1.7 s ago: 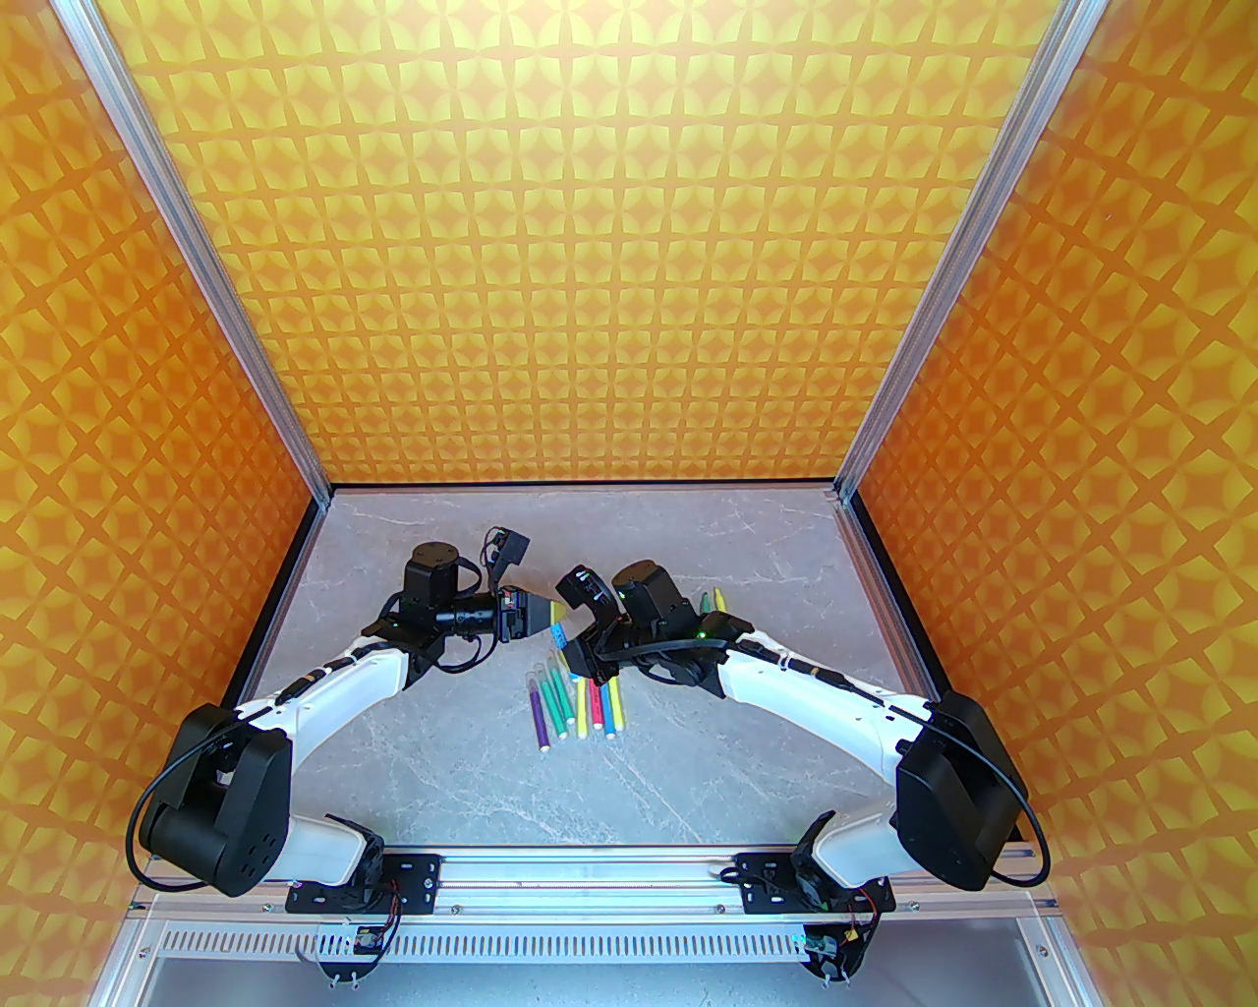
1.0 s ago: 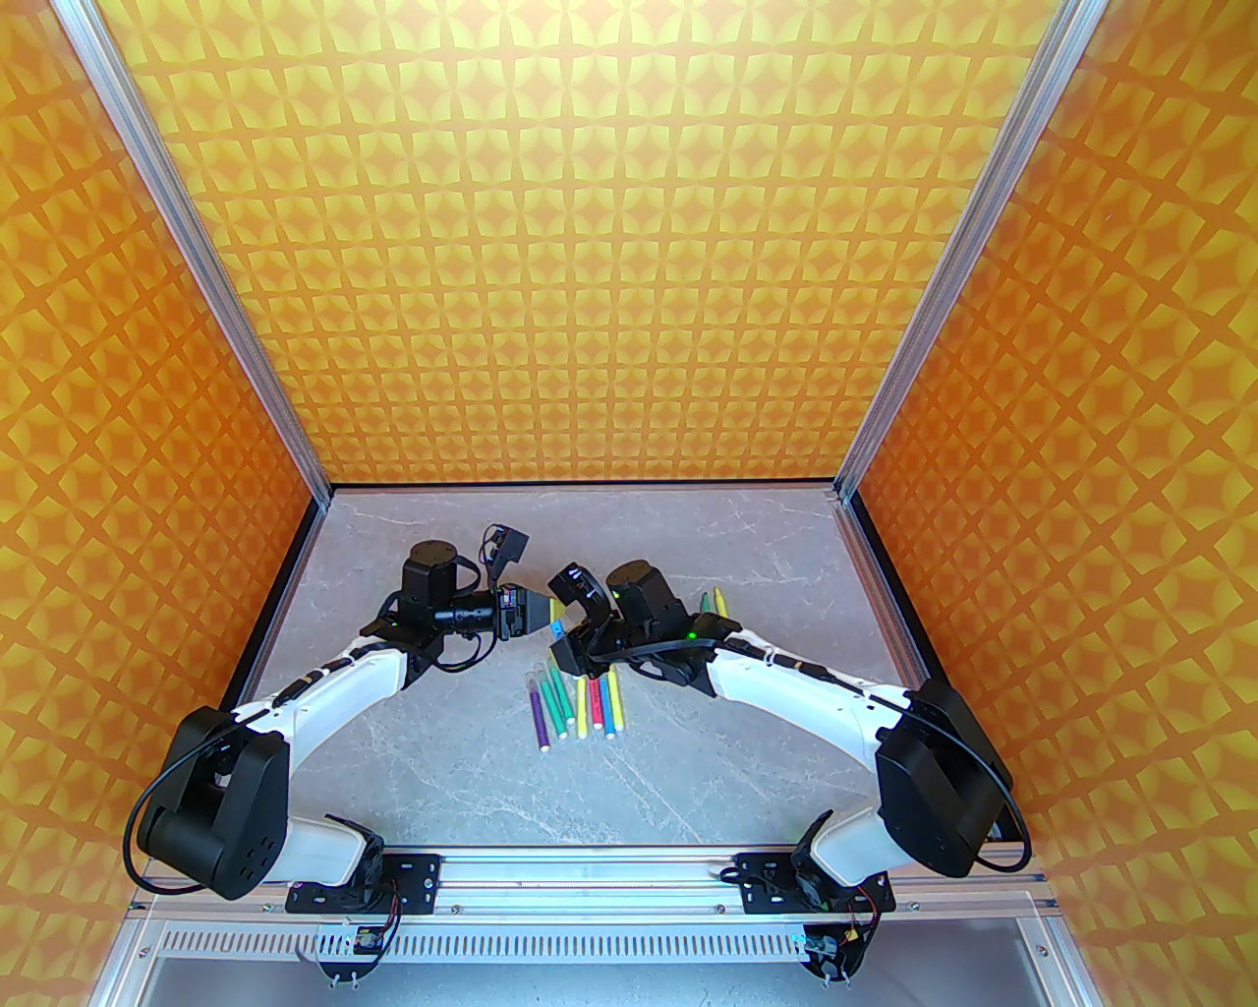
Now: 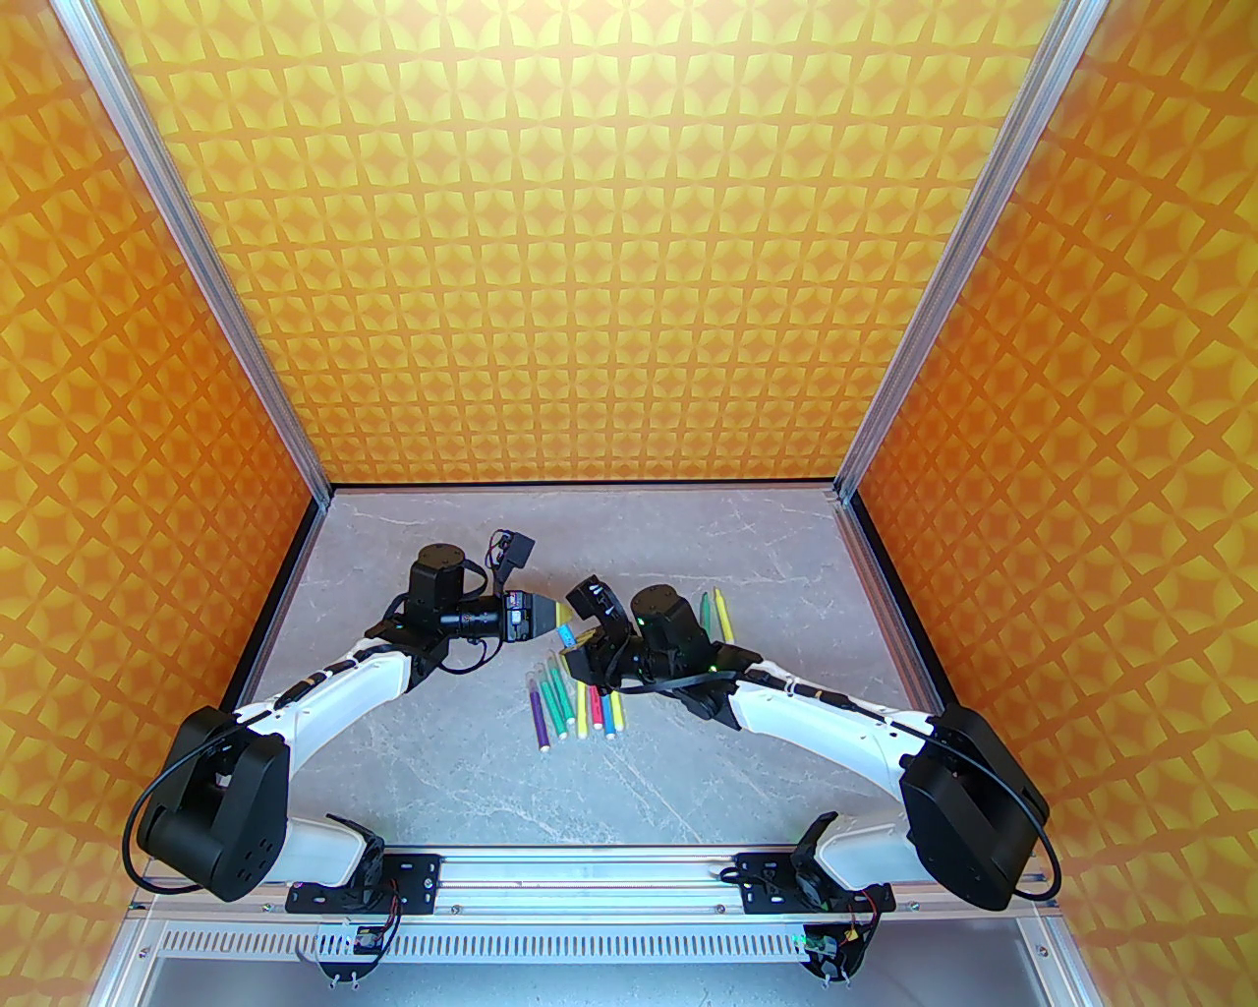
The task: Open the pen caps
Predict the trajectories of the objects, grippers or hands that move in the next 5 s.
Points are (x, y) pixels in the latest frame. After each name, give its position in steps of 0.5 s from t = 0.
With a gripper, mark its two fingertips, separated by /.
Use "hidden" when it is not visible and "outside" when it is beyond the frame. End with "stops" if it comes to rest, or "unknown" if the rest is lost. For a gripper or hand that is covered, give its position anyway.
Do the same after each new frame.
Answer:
blue pen: (576, 651) (581, 664) (604, 668) (651, 632) (676, 616) (683, 621) (689, 626) stops
clear pen cap: (560, 618) (542, 591) (520, 583) hidden hidden hidden hidden hidden (474, 635) (474, 635) hidden
left gripper: (568, 614)/(566, 618) (550, 587)/(548, 591) (526, 579)/(524, 583) (499, 599)/(497, 603) (485, 613)/(483, 617) (481, 619)/(478, 622) (477, 625)/(474, 627) (479, 621)/(469, 623) (484, 612)/(465, 614) (489, 619)/(462, 620) (487, 630)/(458, 627)
right gripper: (564, 655)/(576, 659) (581, 680)/(591, 682) (604, 683)/(614, 683) (649, 647)/(659, 647) (672, 630)/(682, 630) (679, 631)/(689, 631) (685, 633)/(695, 633) (685, 633)/(699, 632) (681, 632)/(701, 630) (659, 639)/(682, 636) (626, 671)/(646, 667)

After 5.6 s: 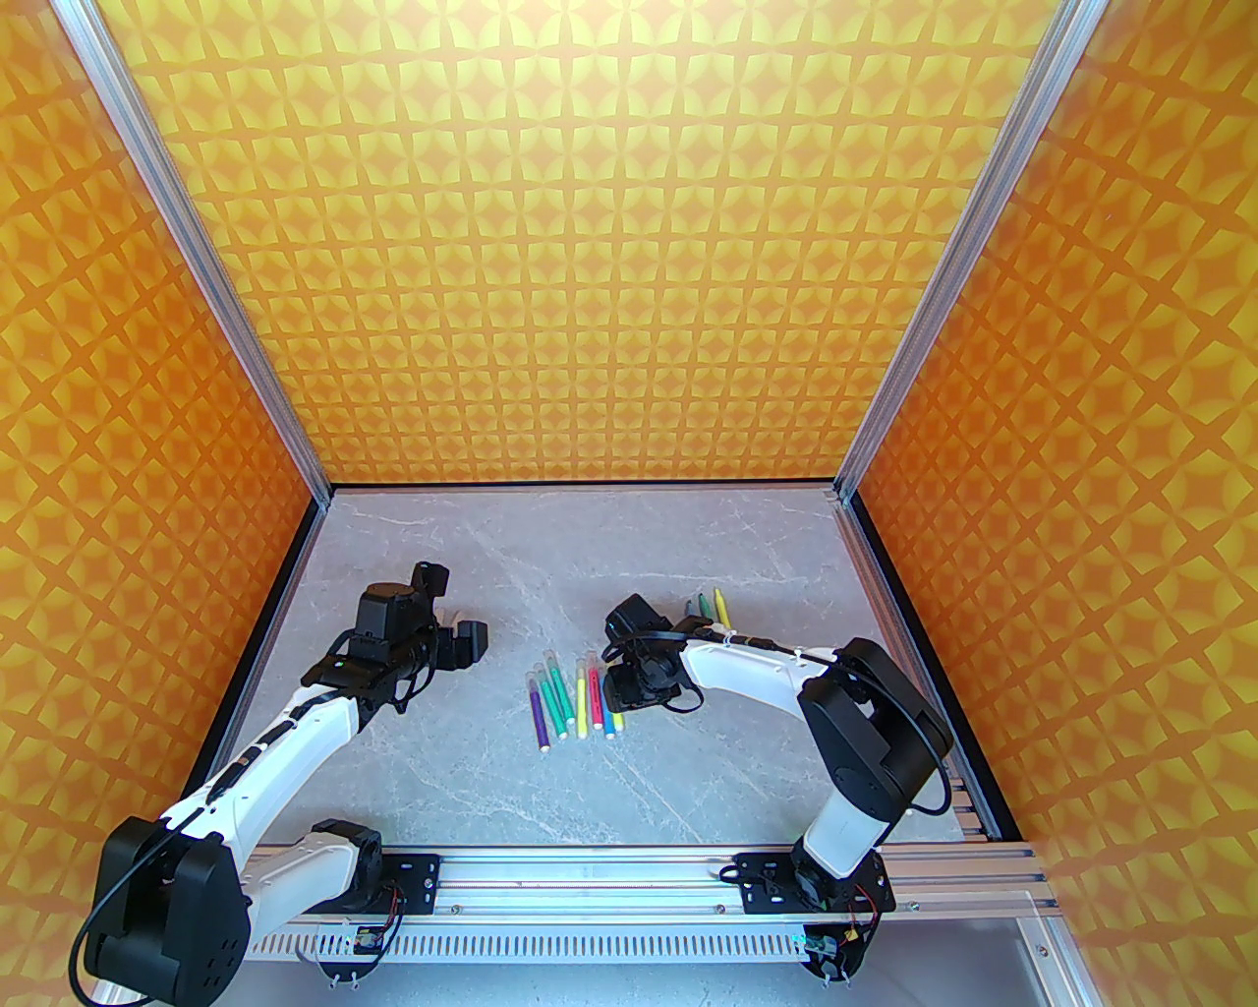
yellow pen: (615, 694) (619, 694) (623, 694) (624, 691) (611, 677) (587, 655) (571, 654) (560, 657) stops
clear pen cap: hidden hidden hidden hidden hidden (564, 620) (552, 621) (540, 624) stops
left gripper: (485, 637)/(456, 633) (485, 637)/(456, 633) (485, 635)/(456, 631) (485, 637)/(456, 633) (496, 634)/(463, 629) (513, 628)/(475, 623) (524, 622)/(492, 622) (531, 618)/(509, 622) (535, 621)/(519, 625) (538, 623)/(529, 627) (541, 625)/(537, 629)
right gripper: (609, 688)/(627, 684) (609, 688)/(627, 684) (613, 688)/(627, 684) (618, 687)/(628, 683) (605, 677)/(615, 674) (583, 662)/(592, 660) (569, 663)/(579, 662) (559, 666)/(569, 667) (555, 664)/(565, 666) stops

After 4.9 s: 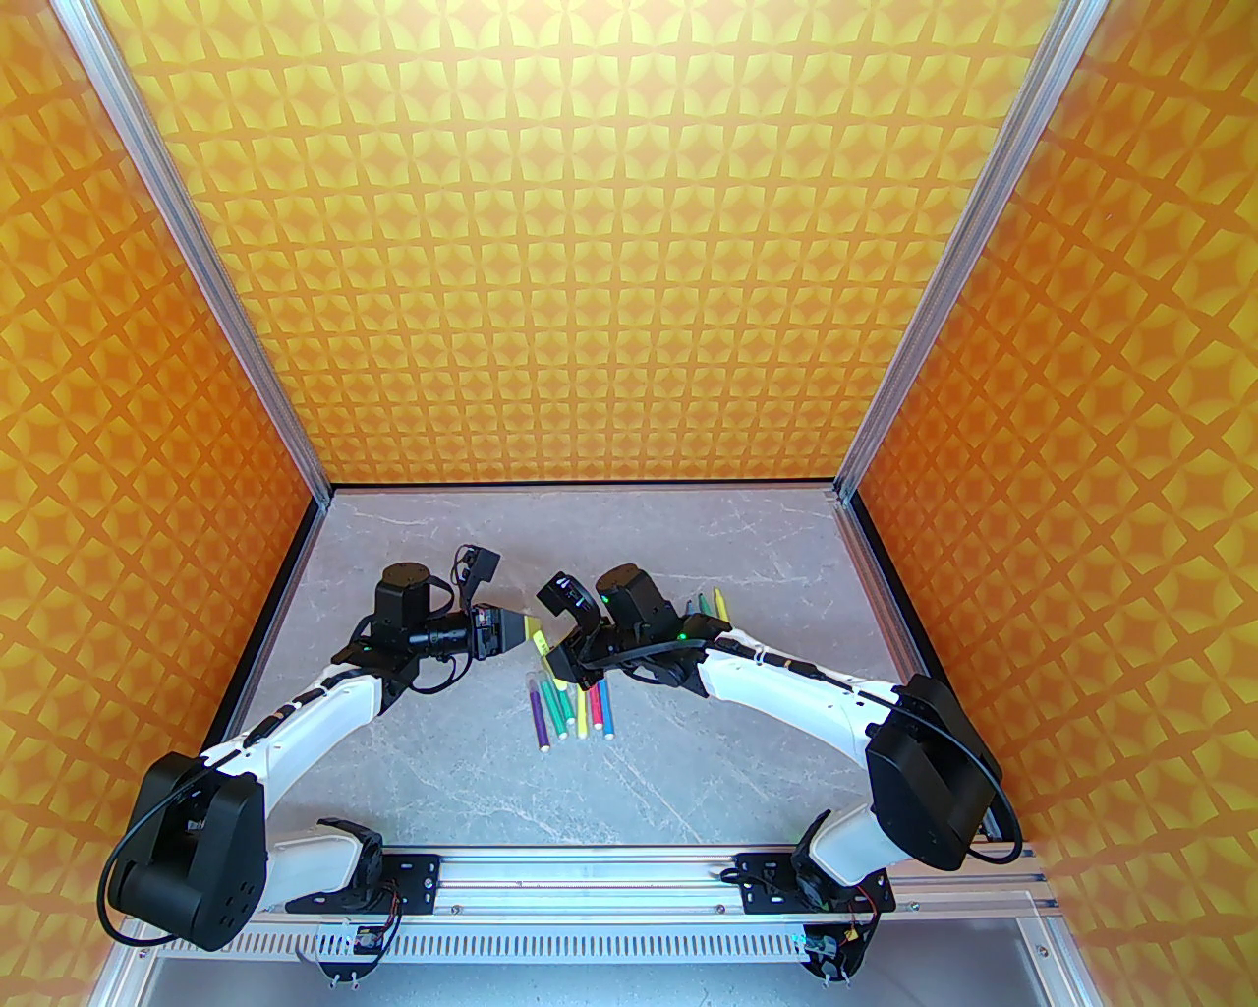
yellow pen: (550, 659) (550, 656) (554, 655) (564, 665) (578, 678) (588, 673) (632, 661) (676, 649) stops
clear pen cap: (535, 627) (533, 625) (535, 625) (528, 614) (509, 596) (495, 596) hidden hidden hidden (489, 647) hidden
left gripper: (541, 625)/(537, 629) (541, 623)/(538, 627) (543, 623)/(541, 627) (536, 612)/(534, 616) (517, 594)/(515, 598) (503, 594)/(501, 598) (495, 617)/(492, 620) (487, 639)/(484, 641) (494, 638)/(478, 640) (498, 632)/(473, 633) (495, 629)/(468, 627)
right gripper: (548, 661)/(558, 665) (541, 659)/(554, 665) (542, 660)/(556, 665) (557, 675)/(570, 678) (573, 690)/(585, 692) (582, 684)/(594, 686) (626, 668)/(637, 668) (670, 651)/(680, 649) (663, 648)/(682, 646) (643, 658)/(664, 656) (600, 686)/(619, 682)

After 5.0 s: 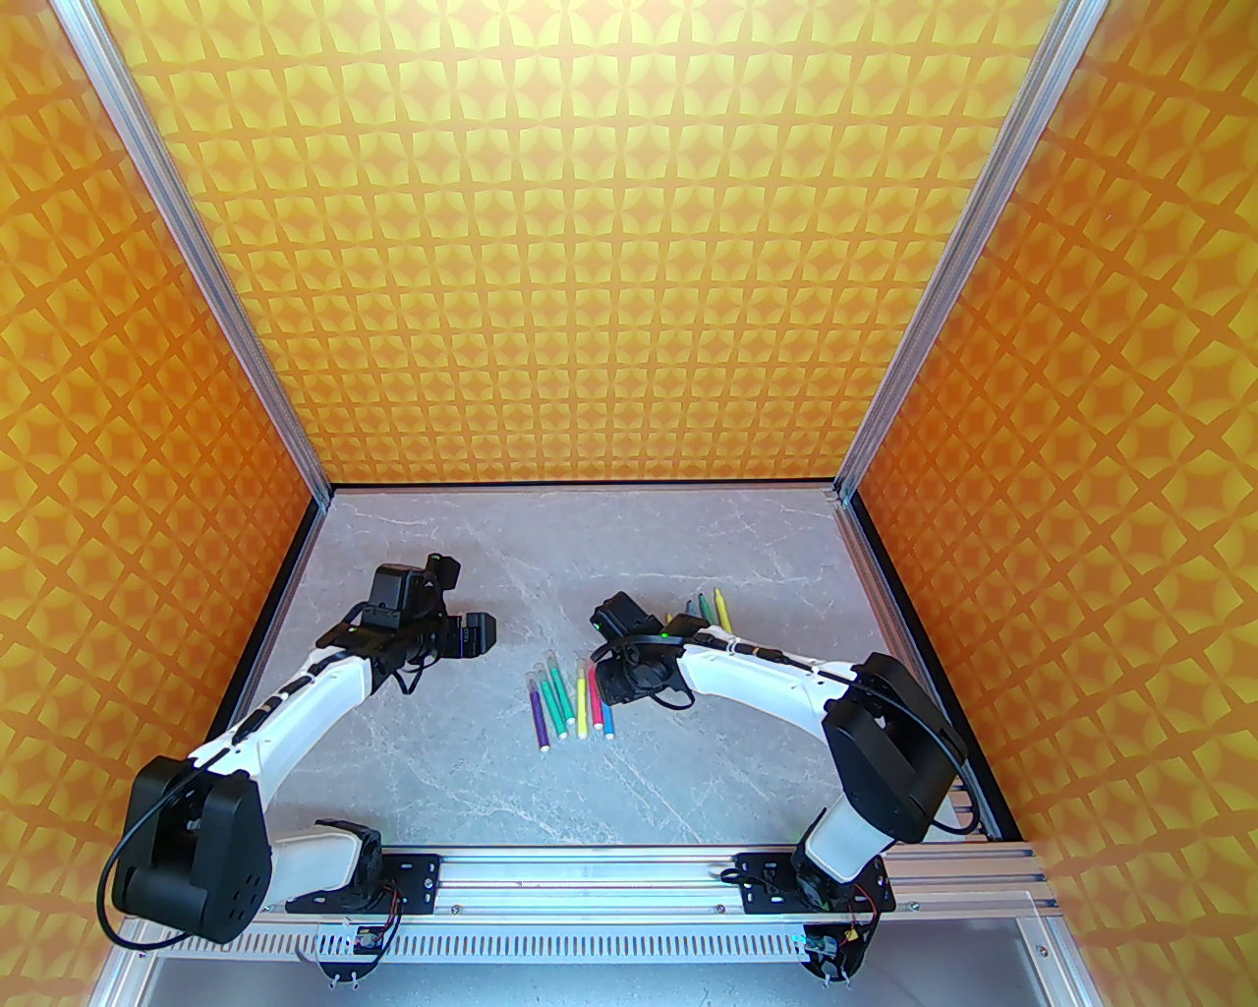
blue pen: (605, 702) (607, 702) (613, 702) (613, 702) (566, 677) (546, 667) (544, 669) (543, 670) (544, 671) (567, 693) (613, 664)
clear pen cap: hidden hidden hidden hidden (546, 641) (529, 635) (527, 637) (527, 636) (527, 635) (523, 610) hidden
left gripper: (495, 629)/(468, 627) (495, 629)/(466, 625) (495, 629)/(466, 625) (499, 633)/(469, 629) (525, 629)/(485, 623) (533, 629)/(513, 631) (533, 631)/(527, 635) (534, 631)/(532, 635) (535, 631)/(533, 635) (530, 608)/(529, 612) (520, 613)/(518, 617)
right gripper: (600, 686)/(619, 682) (600, 702)/(617, 698) (607, 700)/(617, 696) (607, 700)/(617, 696) (562, 679)/(572, 677) (543, 667)/(552, 667) (539, 665)/(548, 667) (532, 663)/(545, 667) (537, 664)/(548, 664) (561, 690)/(571, 688) (607, 665)/(617, 663)

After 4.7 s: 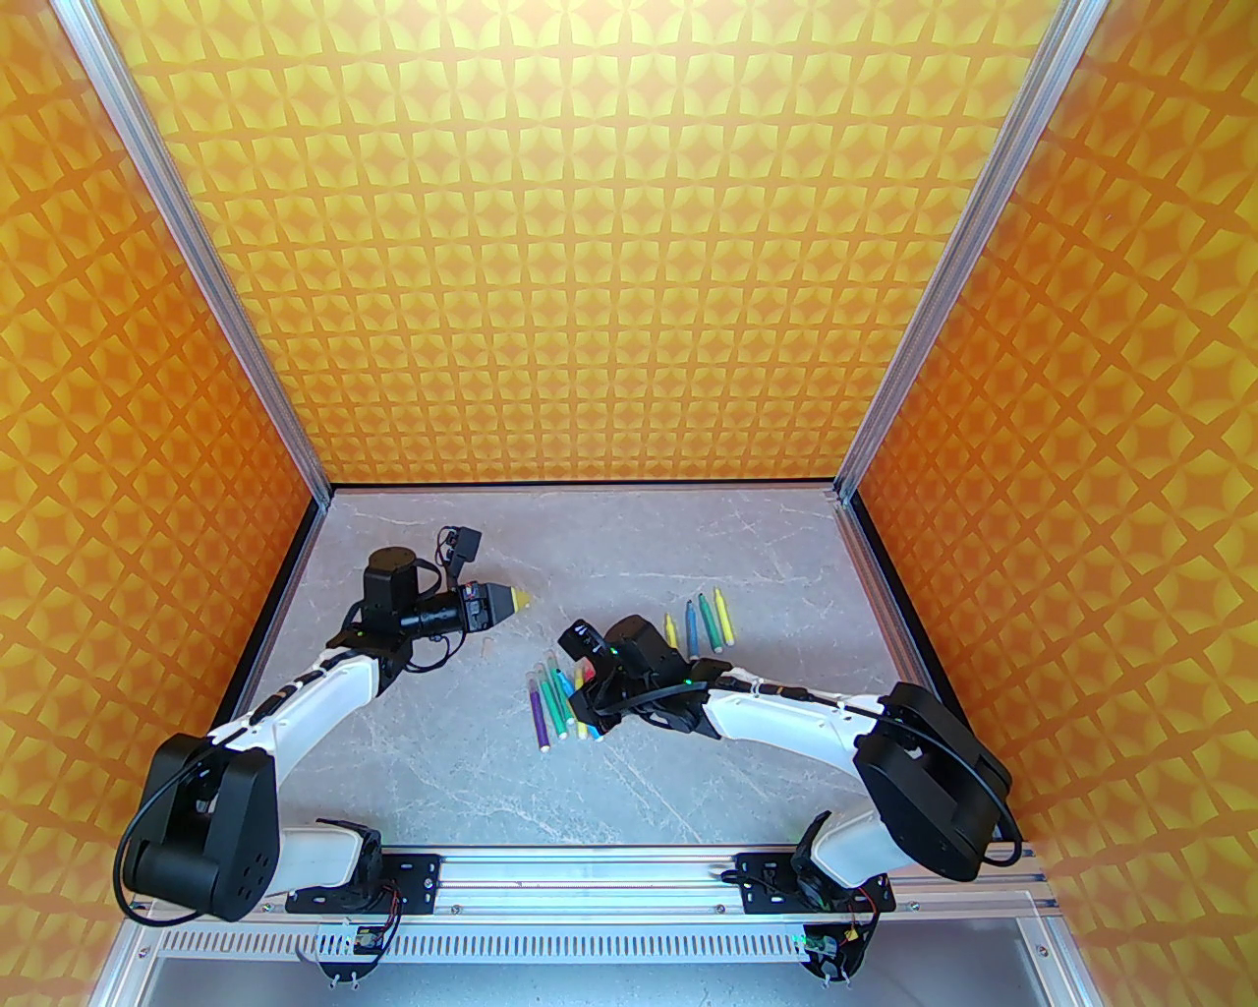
blue pen: (576, 702) (631, 645) (653, 649) (658, 654) (660, 655) (660, 655) (660, 655) (660, 655) (660, 655) hidden hidden
pink pen: (594, 694) (594, 694) (594, 694) (594, 694) (594, 694) (594, 694) (594, 694) (597, 692) (599, 689) (562, 661) (542, 661)
clear pen cap: (521, 600) hidden hidden hidden hidden (499, 657) (499, 657) (499, 657) (499, 657) (499, 657) hidden
clear pen cap: hidden (588, 661) (588, 661) (588, 661) (588, 661) (588, 661) hidden hidden hidden (548, 629) (523, 628)
left gripper: (529, 598)/(527, 602) (516, 620)/(514, 624) (505, 644)/(501, 646) (504, 651)/(495, 652) (514, 646)/(491, 645) (512, 637)/(482, 634) (491, 641)/(460, 637) (484, 639)/(453, 634) (493, 636)/(459, 630) (521, 635)/(478, 627) (529, 631)/(504, 630)
right gripper: (570, 700)/(580, 698) (625, 647)/(635, 645) (647, 649)/(656, 647) (649, 654)/(662, 651) (632, 662)/(654, 658) (602, 681)/(623, 677) (585, 693)/(605, 689) (587, 691)/(602, 687) (593, 687)/(603, 683) (558, 665)/(568, 663) (538, 662)/(548, 661)

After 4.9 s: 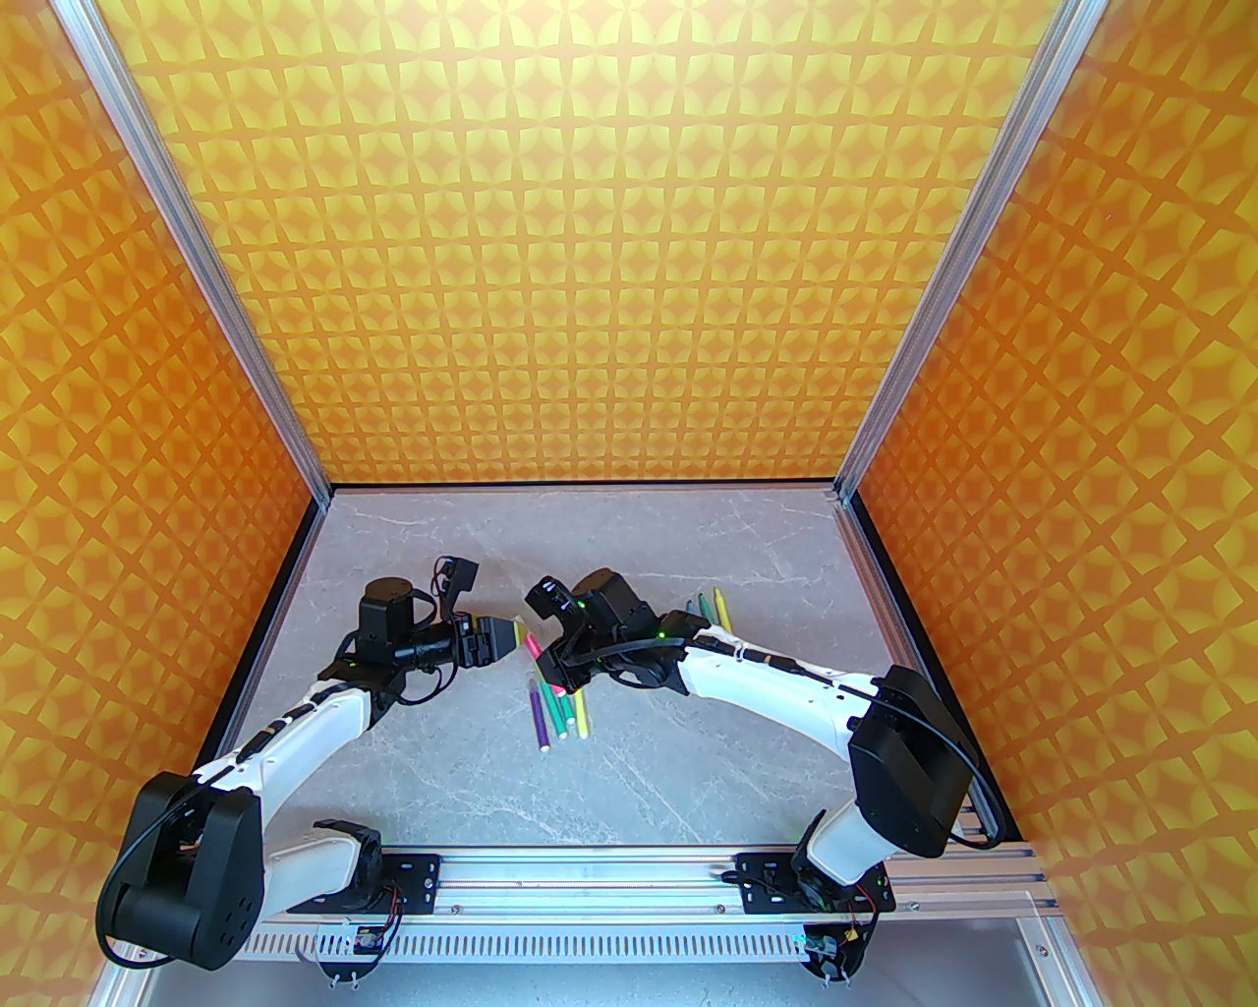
pink pen: (543, 661) (541, 663) (539, 661) (540, 661) (566, 657) (598, 651) (629, 642) (640, 653) (643, 656) (647, 659) hidden
clear pen cap: (523, 627) (523, 629) (521, 627) (523, 627) (502, 608) (476, 584) hidden hidden hidden hidden hidden
left gripper: (529, 631)/(501, 629) (529, 627)/(525, 631) (529, 625)/(527, 629) (530, 625)/(528, 629) (509, 606)/(507, 610) (481, 582)/(479, 586) (436, 596)/(433, 599) (425, 612)/(421, 614) (430, 616)/(423, 618) (436, 616)/(415, 618) (446, 613)/(420, 614)
right gripper: (539, 663)/(548, 661) (535, 659)/(544, 661) (529, 663)/(543, 667) (532, 658)/(544, 660) (560, 657)/(571, 657) (594, 657)/(604, 656) (625, 649)/(635, 647) (635, 657)/(645, 655) (636, 658)/(648, 655) (631, 661)/(655, 655) (608, 671)/(631, 665)

